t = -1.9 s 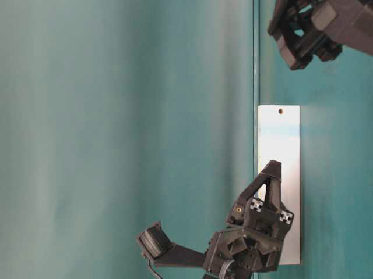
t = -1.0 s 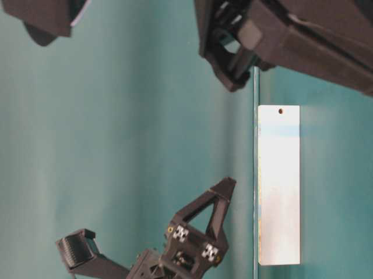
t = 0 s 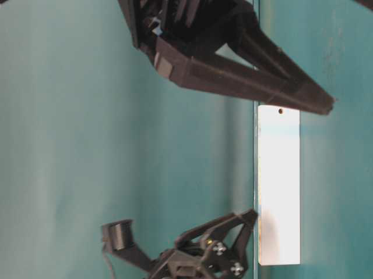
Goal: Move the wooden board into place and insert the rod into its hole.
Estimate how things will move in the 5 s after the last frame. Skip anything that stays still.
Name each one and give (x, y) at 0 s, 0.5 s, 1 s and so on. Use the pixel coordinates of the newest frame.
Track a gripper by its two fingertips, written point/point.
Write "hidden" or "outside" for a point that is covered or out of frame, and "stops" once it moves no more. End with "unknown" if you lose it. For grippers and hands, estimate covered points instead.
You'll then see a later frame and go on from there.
white wooden board: (279, 185) (279, 185) (279, 185) (279, 185) (278, 184) (262, 178) (236, 138) (257, 93) (285, 58) (322, 54) (348, 51)
left gripper: (254, 211)/(235, 214) (267, 205)/(250, 209) (280, 198)/(264, 203) (288, 195)/(275, 200) (286, 198)/(276, 201) (268, 191)/(259, 194) (240, 148)/(233, 152) (264, 84)/(256, 90) (294, 28)/(286, 35) (336, 11)/(326, 14) (366, 0)/(354, 0)
right gripper: (330, 107)/(372, 9) (332, 104)/(372, 5) (334, 101)/(372, 2) (264, 114)/(299, 33) (115, 141)/(135, 91) outside outside outside outside outside outside

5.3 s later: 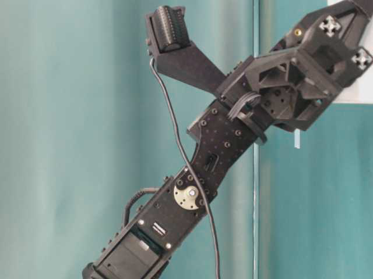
left gripper: (371, 0)/(358, 0) (372, 29)/(360, 33) (372, 58)/(362, 66) (372, 92)/(361, 100) (372, 98)/(354, 105) (372, 96)/(344, 103) stops

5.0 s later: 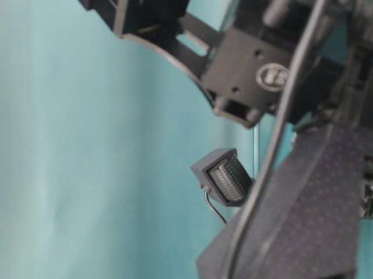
small wooden dowel rod: hidden hidden hidden hidden (321, 177) (292, 153) (246, 115) (199, 77) (189, 56) (222, 57) (266, 66)
left gripper: (372, 96)/(344, 103) (372, 96)/(344, 103) (372, 96)/(344, 103) (372, 95)/(344, 103) (372, 94)/(344, 103) (372, 91)/(344, 103) (372, 87)/(345, 101) (372, 84)/(346, 100) (372, 67)/(347, 84) (372, 57)/(352, 71) (372, 56)/(360, 66)
right gripper: outside outside outside outside (315, 212)/(325, 218) (284, 184)/(293, 188) (234, 139)/(243, 140) (184, 94)/(192, 91) (172, 69)/(180, 65) (204, 70)/(212, 66) (248, 78)/(256, 74)

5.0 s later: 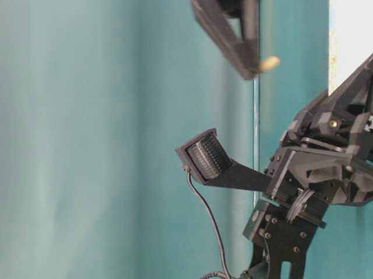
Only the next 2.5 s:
small wooden dowel rod: (266, 66) (302, 72) (318, 69) (324, 69) (326, 68) (328, 64)
right gripper: (248, 78)/(256, 74) (284, 86)/(295, 81) (300, 85)/(311, 78) (306, 87)/(317, 79) (308, 85)/(320, 77) (313, 74)/(325, 66)

